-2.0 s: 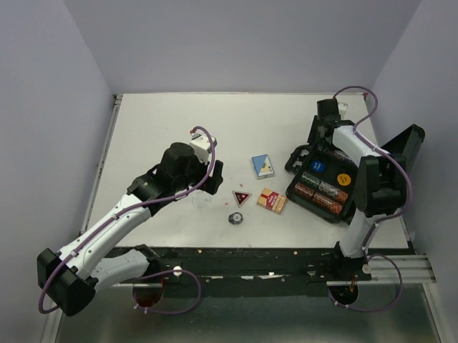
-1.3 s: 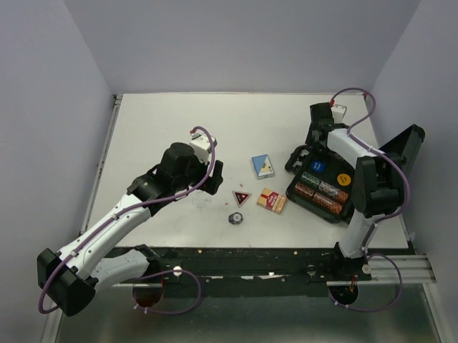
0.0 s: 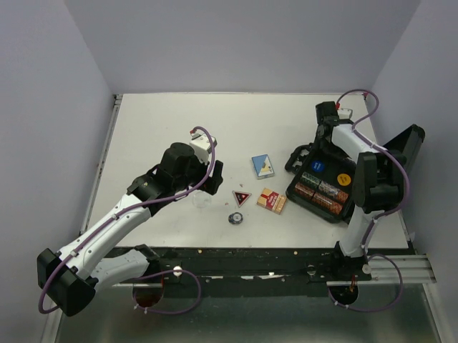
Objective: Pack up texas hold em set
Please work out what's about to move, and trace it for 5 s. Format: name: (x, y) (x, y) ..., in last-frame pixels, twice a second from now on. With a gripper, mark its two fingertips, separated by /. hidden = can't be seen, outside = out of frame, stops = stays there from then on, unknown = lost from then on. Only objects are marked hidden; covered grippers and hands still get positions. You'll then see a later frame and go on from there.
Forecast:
robot's left gripper: (200, 168)/(222, 179) (200, 168)/(222, 179) (201, 168)/(222, 179) (201, 168)/(222, 179) (201, 168)/(222, 179) (201, 168)/(222, 179) (203, 170)/(224, 182) (220, 194)/(240, 206) (226, 214)/(244, 227) (228, 214)/(243, 224) (233, 214)/(243, 221)
robot's right gripper: (326, 150)/(347, 155) (328, 150)/(349, 157) (328, 151)/(349, 160) (328, 151)/(349, 159) (326, 151)/(348, 159) (326, 150)/(347, 158) (326, 145)/(347, 153) (324, 140)/(347, 148) (321, 140)/(344, 147) (319, 141)/(341, 148) (318, 141)/(340, 149)

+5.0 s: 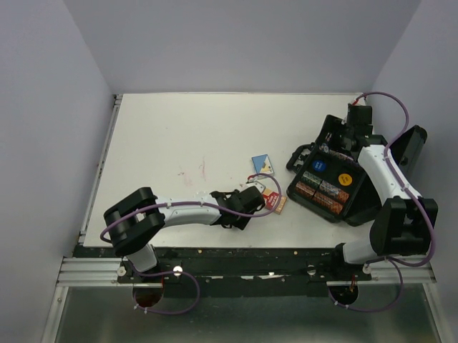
robot's left gripper: (233, 214)/(243, 221) (233, 215)/(242, 220) (233, 210)/(242, 216) (235, 204)/(242, 212) (236, 207)/(242, 216) (236, 207)/(242, 217) (235, 208)/(241, 218) (228, 193)/(243, 214) (224, 189)/(241, 207) stops
robot's right gripper: (318, 141)/(339, 149) (316, 141)/(337, 149) (288, 160)/(306, 165) (257, 191)/(268, 195) (243, 199)/(249, 204) (236, 210)/(240, 213) (235, 215)/(235, 215) (263, 177)/(263, 177) (318, 147)/(318, 147) (328, 145)/(328, 145) (329, 146)/(333, 148)

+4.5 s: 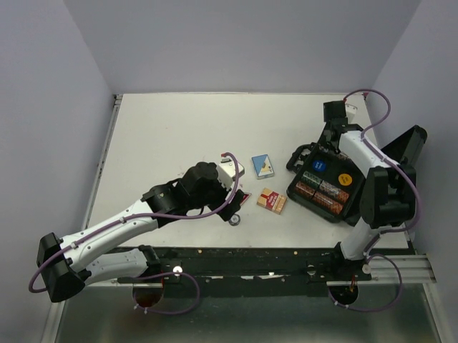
robot's right gripper: (329, 145)/(329, 145) (329, 146)/(333, 148) (324, 144)/(336, 148) (321, 142)/(338, 147) (321, 144)/(339, 148) (325, 148)/(344, 151) (325, 148)/(345, 151) (325, 148)/(345, 152) (321, 144)/(342, 148) stops

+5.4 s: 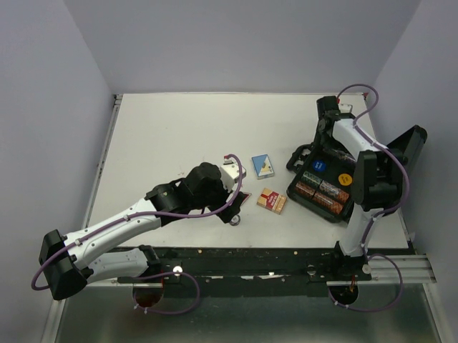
robot's left gripper: (223, 193)/(240, 211) (223, 192)/(240, 211) (223, 193)/(240, 211) (229, 208)/(243, 225) (230, 215)/(242, 230) (230, 215)/(241, 228) (231, 217)/(241, 226) (233, 218)/(240, 224) (232, 217)/(239, 223) (232, 215)/(239, 221) (235, 212)/(242, 219)
robot's right gripper: (326, 147)/(347, 151) (327, 146)/(349, 151) (322, 146)/(344, 151) (321, 139)/(345, 145) (317, 140)/(340, 147) (314, 142)/(336, 148) (314, 142)/(337, 148) (309, 143)/(331, 148) (286, 171)/(301, 176) (257, 192)/(269, 196) (245, 202)/(253, 206)

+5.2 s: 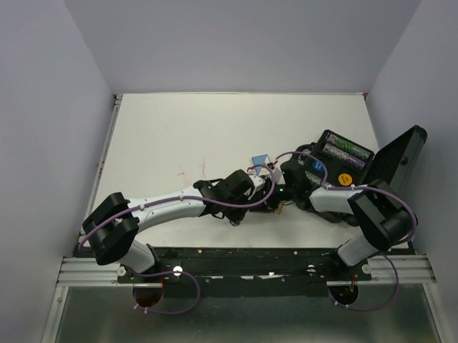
robot's left gripper: (235, 211)/(243, 218) (236, 211)/(243, 218) (237, 212)/(244, 218) (234, 207)/(247, 220) (223, 185)/(242, 199) stops
robot's right gripper: (242, 206)/(249, 210) (240, 212)/(245, 216) (239, 214)/(240, 216) (240, 209)/(240, 209) (294, 157)/(294, 157) (324, 145)/(324, 145) (328, 145)/(328, 145) (329, 142)/(329, 142) (326, 142)/(326, 142) (327, 143)/(328, 143) (324, 142)/(331, 145)

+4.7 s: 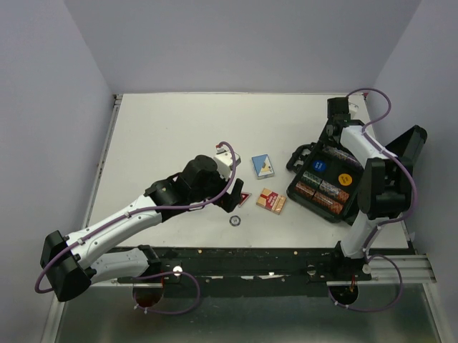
robot's left gripper: (223, 185)/(242, 199) (223, 185)/(242, 200) (225, 197)/(244, 212) (228, 210)/(247, 220) (227, 216)/(241, 224) (230, 216)/(240, 222) (231, 217)/(240, 221) (234, 216)/(242, 220) (235, 216)/(242, 220) (230, 216)/(245, 224) (223, 215)/(241, 226)
robot's right gripper: (327, 142)/(328, 143) (323, 142)/(332, 146) (319, 138)/(335, 143) (310, 146)/(326, 151) (307, 148)/(322, 152) (306, 150)/(321, 155) (287, 171)/(298, 174) (258, 202)/(266, 205) (247, 212)/(253, 215) (254, 191)/(267, 194) (265, 187)/(282, 189)

